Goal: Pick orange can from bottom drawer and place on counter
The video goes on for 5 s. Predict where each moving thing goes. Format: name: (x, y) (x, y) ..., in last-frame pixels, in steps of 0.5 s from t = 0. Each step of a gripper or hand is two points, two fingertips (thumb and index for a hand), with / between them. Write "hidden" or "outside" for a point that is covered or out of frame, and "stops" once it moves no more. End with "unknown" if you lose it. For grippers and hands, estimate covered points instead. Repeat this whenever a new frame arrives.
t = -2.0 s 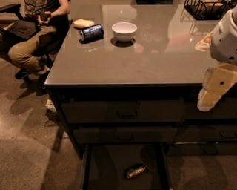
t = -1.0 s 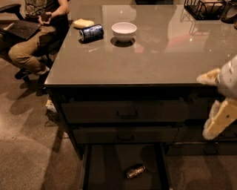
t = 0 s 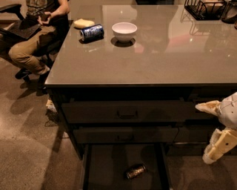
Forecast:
robot gripper: (196, 106)/(206, 162) (192, 115)/(201, 169) (182, 130)/(192, 181) (177, 136)/(187, 185) (171, 142)/(182, 189) (163, 150)/(171, 189) (155, 155)/(159, 189) (154, 156)/(158, 189) (154, 155)/(156, 189) (152, 155)/(152, 189) (145, 153)/(147, 186)
human hand on the right: (45, 13)/(39, 17) (36, 13)/(31, 19) (28, 13)/(21, 20) (24, 7)/(17, 12) (19, 1)/(13, 4) (31, 1)/(25, 5) (34, 1)/(29, 5) stops

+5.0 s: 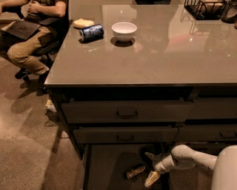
orange can: (135, 171) (135, 171) (135, 171) (135, 171) (135, 171) (135, 172) (134, 173) (133, 172) (133, 173) (139, 171) (148, 167)
robot gripper: (145, 153)/(147, 186) (142, 153)/(145, 185) (140, 153)/(144, 185) (137, 153)/(142, 184) (133, 155)/(139, 184) (132, 160)/(136, 184) (131, 164)/(133, 180) (131, 165)/(133, 180) (131, 166)/(134, 180) (138, 164)/(140, 179) (148, 160)/(149, 176)

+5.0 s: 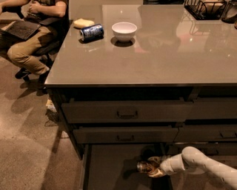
orange can: (148, 167) (151, 166) (159, 163) (168, 155) (177, 147) (178, 145) (183, 140) (190, 118) (188, 99) (188, 96) (188, 87)
robot gripper: (148, 160)/(149, 176) (151, 158)/(152, 175) (158, 154)/(160, 172) (167, 146)/(170, 165) (174, 137)/(178, 157) (176, 135)/(179, 155) (179, 130)/(183, 151) (186, 108)/(190, 131) (184, 88)/(188, 111) (185, 85)/(188, 108) (185, 76)/(188, 99)

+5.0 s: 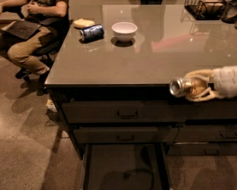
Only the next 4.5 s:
orange can: (188, 87) (187, 66) (180, 53) (176, 51) (172, 51) (169, 52) (169, 53) (168, 57) (168, 59) (168, 59)
robot gripper: (185, 76)/(188, 99) (185, 55)/(187, 79) (178, 44)/(180, 66) (176, 43)/(176, 64) (173, 43)/(171, 62) (171, 45)/(169, 64) (171, 46)/(168, 65) (173, 40)/(173, 70) (176, 36)/(176, 71) (179, 34)/(178, 71)
human hand on the right: (34, 2)/(27, 7) (28, 4)/(23, 8) (27, 3)/(23, 7) (31, 6)/(25, 9) (30, 6)/(24, 9) (30, 6)/(24, 9) (30, 6)/(24, 9) (30, 6)/(25, 9) (30, 6)/(24, 10) (29, 7)/(23, 12)

